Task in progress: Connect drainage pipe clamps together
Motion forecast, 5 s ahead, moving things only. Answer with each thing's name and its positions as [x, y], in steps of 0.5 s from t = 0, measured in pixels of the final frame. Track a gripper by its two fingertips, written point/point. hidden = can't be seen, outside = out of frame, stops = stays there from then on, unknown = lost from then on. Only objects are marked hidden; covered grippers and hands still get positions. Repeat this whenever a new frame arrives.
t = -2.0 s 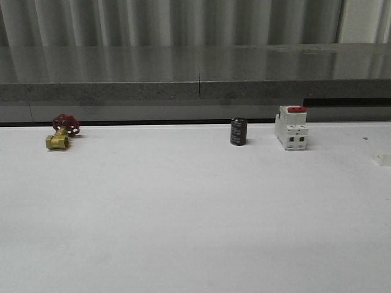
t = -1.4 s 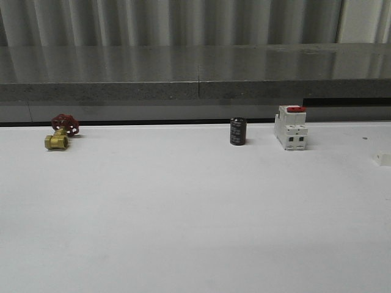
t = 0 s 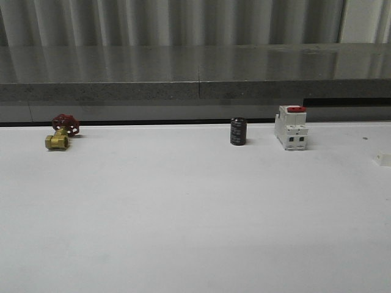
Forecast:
white half-ring pipe clamp: hidden hidden hidden hidden hidden hidden [11, 132] [110, 156] [123, 170] [121, 180] [121, 182]
robot's left gripper: outside outside outside outside outside outside outside [85, 161]/[95, 160] [101, 173]/[110, 172] [98, 182]/[111, 181] [89, 157]/[123, 155]

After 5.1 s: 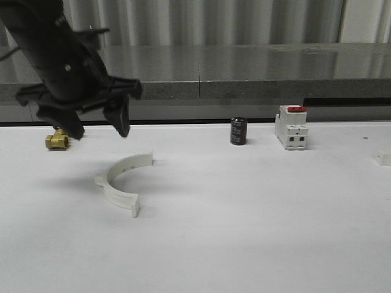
robot's left gripper: [88, 134]/[121, 132] outside outside stops

